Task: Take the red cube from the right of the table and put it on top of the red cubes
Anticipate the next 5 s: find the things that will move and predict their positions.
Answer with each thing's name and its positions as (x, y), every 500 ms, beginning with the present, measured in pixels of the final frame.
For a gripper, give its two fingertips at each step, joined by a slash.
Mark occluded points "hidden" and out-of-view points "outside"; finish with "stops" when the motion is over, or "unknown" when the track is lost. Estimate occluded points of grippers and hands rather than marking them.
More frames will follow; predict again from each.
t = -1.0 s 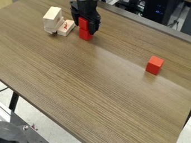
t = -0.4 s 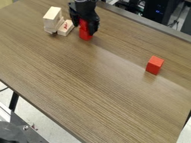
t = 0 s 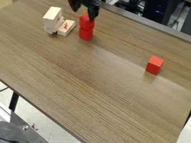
red cube: (155, 65) (155, 65) (155, 65) (155, 65) (155, 65) (155, 65) (155, 65) (158, 66) (158, 50) (141, 30) (124, 10)
black robot gripper: (75, 12)/(91, 21) (89, 5)/(107, 14) (125, 22)/(143, 31) (139, 44)/(159, 55) (148, 55)/(170, 66) (147, 58)/(169, 68) (147, 62)/(169, 72) (150, 64)/(166, 73) (151, 48)/(167, 56) (134, 28)/(150, 37) (117, 9)/(133, 17)

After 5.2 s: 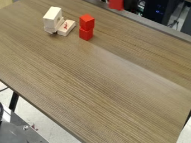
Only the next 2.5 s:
red cube: (117, 2) (103, 4) (89, 5) (86, 11) stops
black robot gripper: (110, 1)/(127, 10) (96, 4)/(112, 10) (81, 7)/(97, 11) (79, 12)/(94, 16) (78, 13)/(93, 18) (76, 14)/(93, 19)

